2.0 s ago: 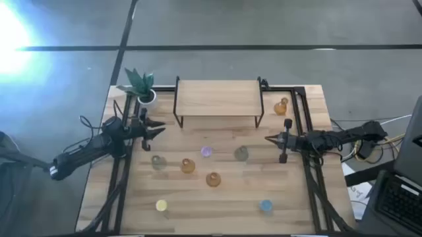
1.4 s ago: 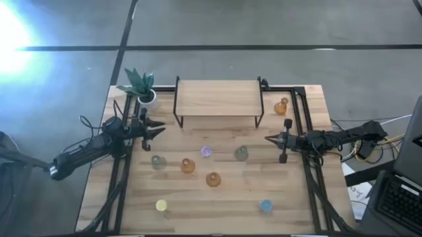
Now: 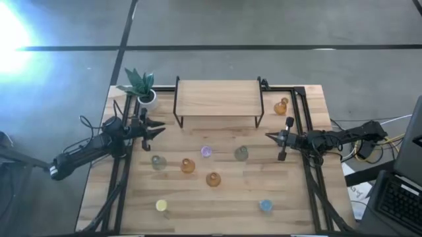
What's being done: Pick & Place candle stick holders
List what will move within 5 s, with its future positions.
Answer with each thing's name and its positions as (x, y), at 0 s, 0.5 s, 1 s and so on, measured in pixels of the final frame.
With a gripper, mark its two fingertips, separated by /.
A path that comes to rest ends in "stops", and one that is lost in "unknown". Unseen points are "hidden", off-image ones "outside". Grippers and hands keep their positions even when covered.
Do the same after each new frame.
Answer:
robot's right gripper: (265, 134)/(265, 134) (266, 133)/(266, 133) (267, 130)/(267, 130) (267, 130)/(267, 130) (292, 109)/(292, 109) (290, 93)/(290, 93) (310, 78)/(310, 78) (301, 91)/(301, 91) (295, 90)/(295, 90) (289, 90)/(291, 89) (284, 93)/(290, 91)

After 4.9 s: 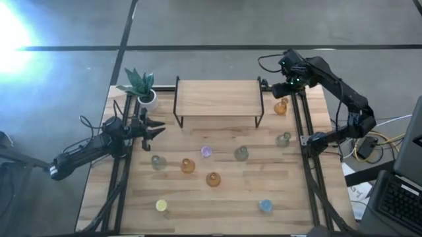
amber glass candlestick holder: (281, 107) (281, 107) (281, 107) (281, 107) (282, 105) (282, 104) (283, 103) (282, 103) (282, 103) (283, 97) (276, 74)
robot's right gripper: (284, 92)/(290, 91) (283, 94)/(291, 93) (282, 97)/(288, 97) (277, 103)/(282, 103) (277, 102)/(282, 102) (280, 99)/(284, 98) (280, 98)/(285, 98) (278, 101)/(283, 100) (281, 99)/(282, 99) (285, 96)/(286, 96) (284, 64)/(285, 63)

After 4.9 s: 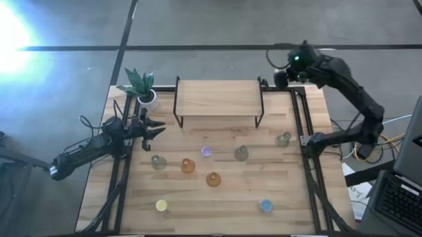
amber glass candlestick holder: (280, 74) (260, 74) (249, 74) hidden hidden hidden hidden hidden hidden (246, 86) (246, 86)
robot's right gripper: (287, 70)/(288, 70) (263, 64)/(263, 64) (250, 74)/(250, 73) (248, 76)/(248, 76) (249, 80)/(249, 79) (250, 81)/(250, 81) (249, 82)/(249, 82) (247, 84)/(248, 81) (244, 85)/(247, 80) (247, 80)/(250, 73) (260, 79)/(264, 73)

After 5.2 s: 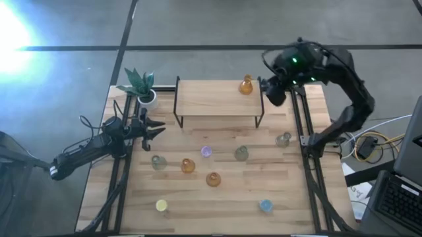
green glass candlestick holder: (283, 140) (283, 140) (283, 140) hidden hidden hidden hidden (266, 120) (249, 108) (232, 97) (228, 98)
robot's right gripper: (265, 88)/(268, 83) (277, 120)/(280, 117) (289, 131)/(293, 129) (282, 137)/(287, 133) (281, 139)/(286, 136) (280, 141)/(283, 139) (281, 136)/(282, 136) (268, 116)/(268, 115) (239, 99)/(239, 98) (232, 93)/(232, 92) (231, 96)/(231, 94)

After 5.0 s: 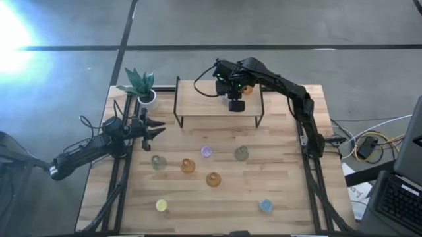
green glass candlestick holder: (228, 98) (228, 96) (228, 94) (228, 94) (228, 94) (228, 94) (223, 91) (222, 90) stops
robot's right gripper: (231, 96)/(231, 94) (229, 92)/(229, 86) (232, 90)/(234, 84) (235, 95)/(238, 90) (233, 95)/(236, 92) (230, 96)/(233, 94) (224, 91)/(227, 88) (226, 89)/(229, 87) (225, 86)/(228, 84) (225, 84)/(228, 82) (223, 87)/(225, 86)

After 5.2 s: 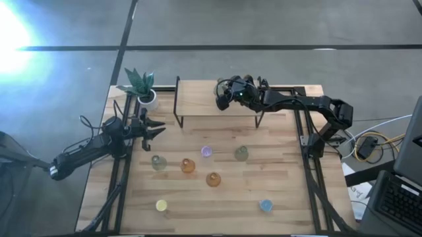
robot's left gripper: (165, 124)/(166, 129) (165, 124)/(166, 129) (165, 124)/(166, 129) (165, 124)/(166, 129) (147, 100)/(150, 102) (146, 99)/(149, 101) (146, 99)/(149, 101) (151, 101)/(153, 102) (154, 113)/(155, 117) (166, 113)/(166, 118) (162, 130)/(162, 134)
robot's right gripper: (222, 87)/(225, 85) (223, 83)/(225, 82) (224, 82)/(226, 80) (234, 97)/(236, 95) (260, 114)/(261, 113) (286, 124)/(286, 124) (293, 112)/(293, 112) (296, 108)/(296, 108) stops

